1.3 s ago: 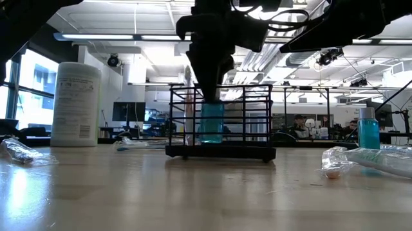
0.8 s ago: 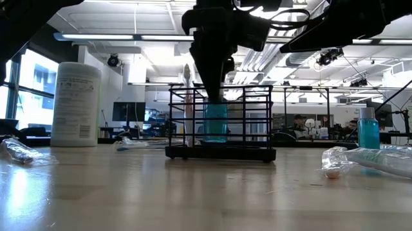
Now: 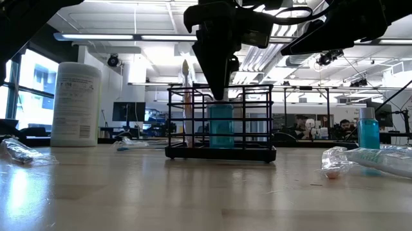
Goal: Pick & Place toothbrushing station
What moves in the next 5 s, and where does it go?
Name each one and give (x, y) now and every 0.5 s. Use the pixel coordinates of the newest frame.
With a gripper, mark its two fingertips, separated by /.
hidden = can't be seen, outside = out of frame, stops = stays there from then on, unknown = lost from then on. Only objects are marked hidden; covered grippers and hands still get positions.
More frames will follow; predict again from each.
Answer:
small blue mouthwash bottle: (221, 119) (222, 120) (223, 120) (223, 120) (225, 120) (230, 120) stops
robot's left gripper: (220, 102)/(217, 98) (222, 103)/(218, 100) (222, 103)/(218, 100) (217, 103)/(212, 102) (217, 103)/(214, 102) (221, 94)/(218, 93) (221, 87)/(219, 85) (207, 54)/(205, 49) (190, 5)/outside outside outside
robot's right gripper: (289, 51)/(281, 54) (290, 52)/(281, 54) (290, 52)/(281, 54) (290, 52)/(281, 54) (290, 52)/(281, 54) (290, 52)/(281, 54) (290, 52)/(282, 55) (295, 53)/(283, 56) (364, 26)/(317, 45) outside outside

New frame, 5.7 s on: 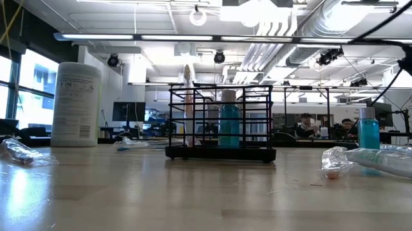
wrapped gray toothbrush: hidden hidden hidden hidden hidden hidden hidden hidden (397, 107) (352, 54) (317, 25)
robot's left gripper: outside outside outside outside (134, 0)/outside (136, 5)/outside (135, 5)/outside (134, 12)/(128, 2) (138, 19)/(132, 9) (146, 14)/(140, 3) (162, 22)/(156, 12)
robot's right gripper: outside outside outside outside outside outside outside outside outside (347, 40)/(347, 41) (312, 16)/(312, 16)

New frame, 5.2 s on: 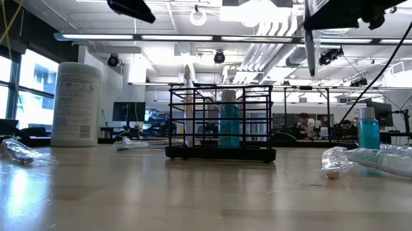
wrapped gray toothbrush: (309, 27) (258, 16) (248, 22) (249, 32) (258, 45) (260, 61) (253, 75) (248, 85) (248, 89) (249, 89) (253, 90)
robot's left gripper: (155, 21)/(151, 14) (140, 41)/(139, 39) (145, 55)/(143, 51) (151, 67)/(149, 61) stops
robot's right gripper: (305, 25)/(305, 25) outside (253, 11)/(253, 11) (249, 29)/(249, 30) (261, 50)/(261, 50) (260, 60)/(260, 60) (247, 76)/(247, 77) (245, 85)/(245, 85) (246, 90)/(246, 90) stops

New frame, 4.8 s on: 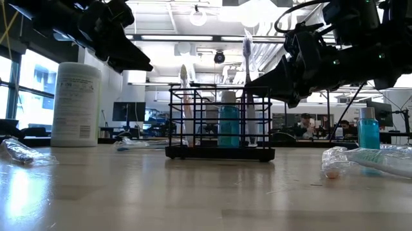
wrapped gray toothbrush: (250, 90) (257, 91) (258, 93) (258, 96) (259, 98) stops
robot's left gripper: (152, 68)/(149, 61) (152, 69)/(149, 62) (152, 68)/(149, 62) (149, 75)/(146, 69) (152, 70)/(149, 64) (151, 69)/(147, 61) (143, 63)/(137, 48) (147, 80)/(145, 74) (144, 113)/(145, 111) (154, 132)/(157, 131) (150, 146)/(154, 144)
robot's right gripper: (246, 89)/(246, 90) (246, 89)/(247, 93) (246, 85)/(247, 92) (247, 78)/(249, 83) (250, 50)/(251, 57) (263, 15)/(266, 23) outside outside outside outside outside

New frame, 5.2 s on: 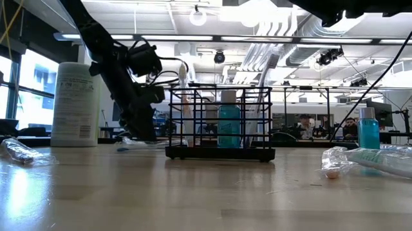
wrapped blue toothbrush: (151, 146) (151, 146) (151, 146) (151, 146) (155, 146) (138, 140) (133, 88) (151, 48) (173, 13) (190, 5) (204, 6)
robot's left gripper: (151, 144)/(155, 142) (156, 141)/(160, 138) (156, 142)/(160, 138) (153, 152)/(157, 151) (148, 162)/(148, 162) (140, 146)/(140, 146) (134, 90)/(134, 90) outside outside outside outside
robot's right gripper: outside outside/(284, 6) (284, 2)/(281, 12) (285, 2)/(281, 12) (285, 2)/(281, 12) (286, 3)/(281, 12) (286, 2)/(281, 12) outside/(281, 4) outside outside outside

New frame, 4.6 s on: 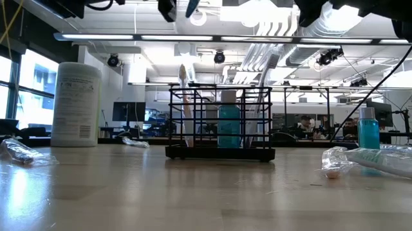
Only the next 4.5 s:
wrapped blue toothbrush: (192, 4) (207, 6) (242, 9) (253, 12) (259, 15) (262, 20) (264, 26) (267, 32) (260, 47) (252, 70)
robot's left gripper: outside outside outside outside outside outside (265, 8)/outside (256, 4)/outside (223, 16)/outside (207, 37)/(211, 23)
robot's right gripper: outside outside outside outside outside outside outside outside (254, 17)/(253, 17) (245, 43)/(246, 43)

